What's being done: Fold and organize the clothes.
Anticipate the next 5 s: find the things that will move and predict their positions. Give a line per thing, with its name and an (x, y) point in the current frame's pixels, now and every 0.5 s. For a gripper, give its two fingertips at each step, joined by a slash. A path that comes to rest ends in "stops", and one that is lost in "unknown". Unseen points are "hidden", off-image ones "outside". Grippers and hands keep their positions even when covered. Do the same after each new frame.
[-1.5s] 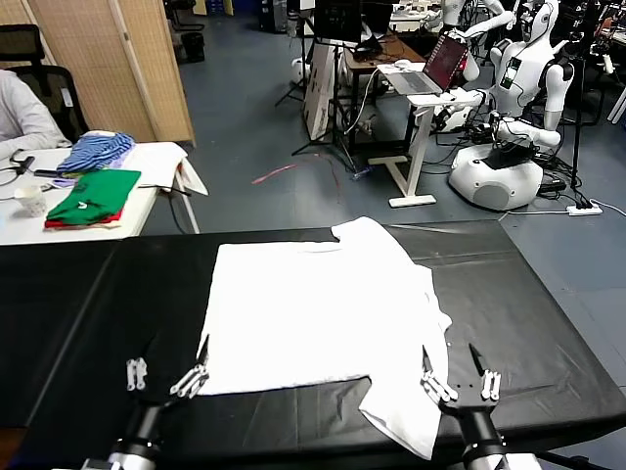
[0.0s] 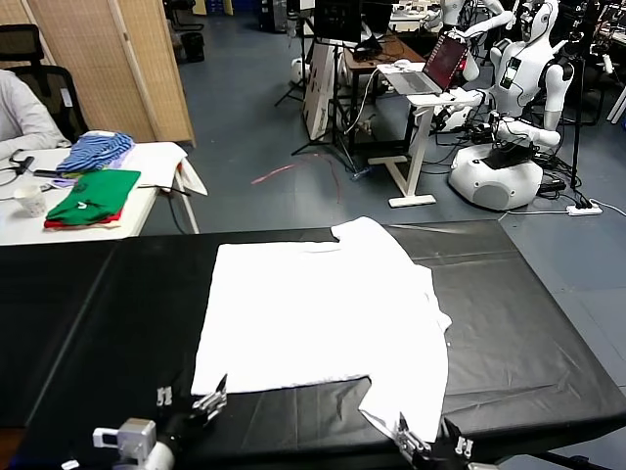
white t-shirt: (330, 319) (330, 319) (330, 319) (329, 320) (328, 323) (327, 325) (325, 319) (323, 312) (322, 308) (320, 305) (319, 304)
robot's left gripper: (190, 378)/(232, 380) (187, 385)/(229, 387) (191, 389)/(233, 391) (220, 392)/(226, 392) (221, 399)/(225, 399) (217, 415)/(221, 416) (210, 395)/(215, 396) (213, 368)/(217, 369) (216, 351)/(219, 351) (213, 346)/(217, 347) (213, 346)/(217, 347)
robot's right gripper: (435, 423)/(390, 414) (437, 430)/(392, 420) (430, 430)/(395, 420) (416, 430)/(411, 429) (416, 446)/(411, 444) (422, 451)/(417, 450) (431, 401)/(427, 400) (438, 339)/(434, 338) (437, 323)/(433, 322) (425, 302)/(421, 302) (415, 296)/(412, 296)

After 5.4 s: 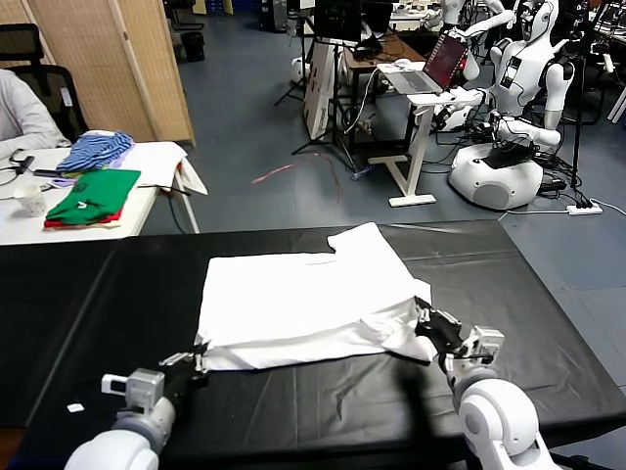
white t-shirt: (319, 304) (319, 303) (318, 302) (318, 302) (318, 303) (318, 303) (318, 303) (318, 306) (318, 312) (318, 318) (316, 329)
robot's left gripper: (212, 342)/(216, 343) (213, 341)/(217, 341) (204, 334)/(223, 337) (179, 331)/(221, 337) (182, 340)/(224, 348) (187, 352)/(228, 358) (208, 359)/(218, 361) (213, 369)/(217, 370) (202, 374)/(206, 375) (201, 385)/(204, 386) (191, 397)/(195, 399)
robot's right gripper: (411, 295)/(408, 295) (411, 294)/(408, 294) (419, 293)/(398, 292) (437, 302)/(399, 301) (435, 331)/(396, 334) (431, 342)/(391, 345) (418, 345)/(399, 346) (413, 349)/(410, 350) (422, 355)/(418, 355) (429, 369)/(425, 369) (439, 376)/(435, 376)

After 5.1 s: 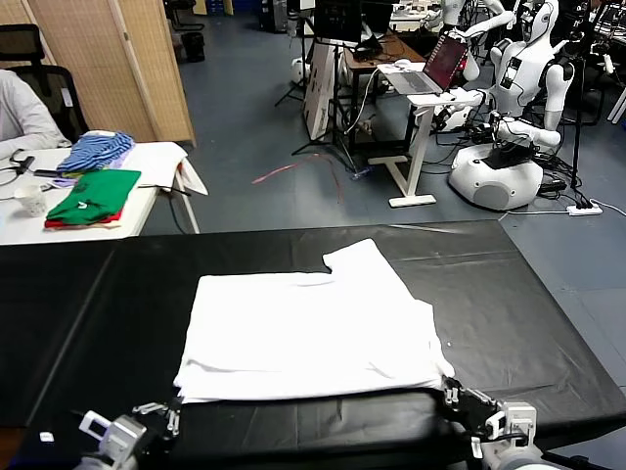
white t-shirt: (316, 331) (311, 338) (309, 341) stops
robot's left gripper: (187, 398)/(191, 400) (178, 407)/(181, 409) (155, 392)/(192, 417) (131, 356)/(176, 375) (155, 301)/(197, 309) (178, 277)/(216, 283) (186, 281)/(222, 285) (187, 283)/(222, 285) (183, 281)/(219, 282) (193, 285)/(217, 286) (204, 285)/(209, 285)
robot's right gripper: (439, 378)/(435, 378) (434, 383)/(430, 383) (463, 378)/(418, 378) (466, 332)/(422, 334) (442, 274)/(405, 277) (406, 249)/(373, 253) (387, 246)/(356, 250) (380, 242)/(350, 245) (378, 247)/(348, 250) (369, 251)/(359, 252) (363, 252)/(361, 252)

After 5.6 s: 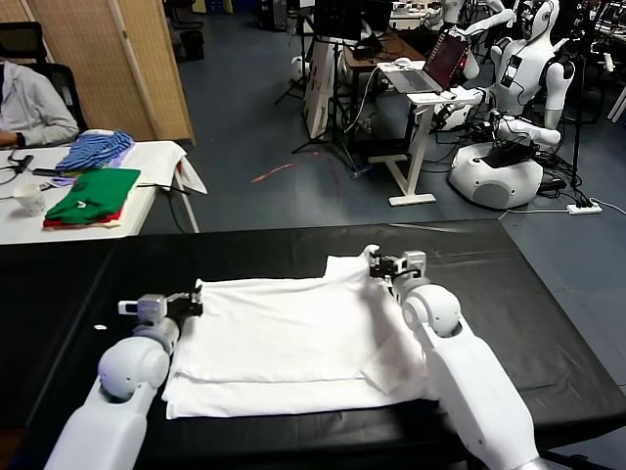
white t-shirt: (308, 343) (307, 349) (307, 356) (308, 365) (310, 366) (311, 367) (311, 367) (312, 367) (310, 366) (285, 365) (246, 362)
robot's left gripper: (202, 285)/(206, 285) (195, 291)/(199, 291) (192, 313)/(197, 314) (200, 333)/(204, 335) (198, 351)/(202, 352) (177, 353)/(208, 364) (169, 368)/(209, 377) (176, 376)/(216, 384) (200, 381)/(206, 382) (169, 367)/(175, 368) (141, 343)/(147, 345)
robot's right gripper: (373, 250)/(370, 250) (381, 265)/(378, 266) (402, 299)/(399, 300) (410, 310)/(407, 310) (411, 324)/(408, 324) (422, 323)/(398, 325) (430, 324)/(390, 326) (433, 324)/(392, 326) (430, 324)/(390, 325) (432, 320)/(391, 321) (443, 323)/(401, 321)

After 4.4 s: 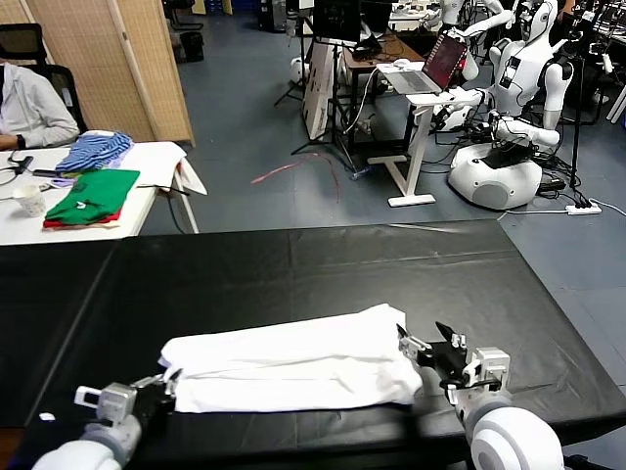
white t-shirt: (295, 365) (242, 362) (264, 360) (286, 358) (297, 359) stops
robot's left gripper: (183, 371)/(188, 372) (129, 350)/(135, 351) (205, 326)/(210, 328) (258, 320)/(263, 322) (304, 324)/(308, 327) (320, 337)/(324, 340) (319, 335)/(339, 348) (329, 355)/(364, 379) (288, 343)/(324, 362) (206, 337)/(245, 354) (197, 349)/(235, 365)
robot's right gripper: (431, 321)/(390, 322) (439, 321)/(398, 320) (457, 337)/(414, 333) (466, 353)/(421, 346) (469, 354)/(424, 347) (467, 353)/(422, 346) (464, 353)/(419, 346) (463, 351)/(418, 345) (423, 338)/(381, 343) (357, 329)/(318, 354) (340, 337)/(305, 365)

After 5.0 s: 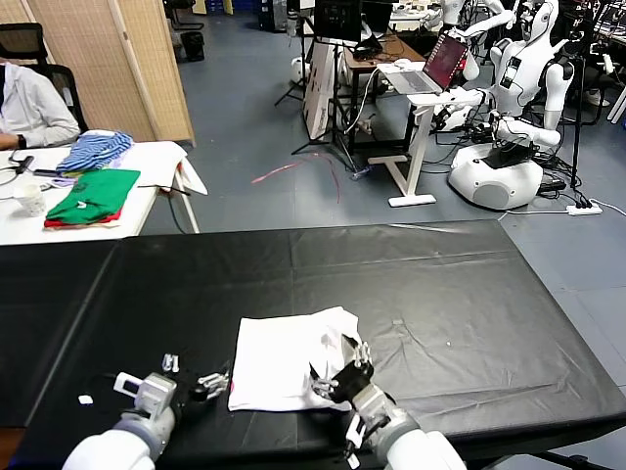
white t-shirt: (296, 361) (299, 361) (299, 361) (299, 361) (299, 361) (304, 361) (314, 360) (297, 354) (217, 316) (161, 297) (180, 335)
robot's left gripper: (197, 349)/(235, 365) (202, 353)/(240, 369) (207, 351)/(245, 365) (225, 356)/(259, 360) (234, 356)/(266, 359) (248, 360)/(280, 365) (268, 362)/(283, 364) (271, 357)/(275, 358) (188, 299)/(193, 300) (165, 284)/(170, 288) (231, 367)/(235, 370)
robot's right gripper: (340, 337)/(305, 365) (379, 337)/(343, 360) (395, 340)/(356, 360) (421, 339)/(377, 354) (425, 337)/(380, 351) (427, 336)/(382, 350) (428, 338)/(383, 351) (431, 335)/(385, 348) (432, 333)/(387, 345) (432, 333)/(387, 344) (437, 333)/(391, 343)

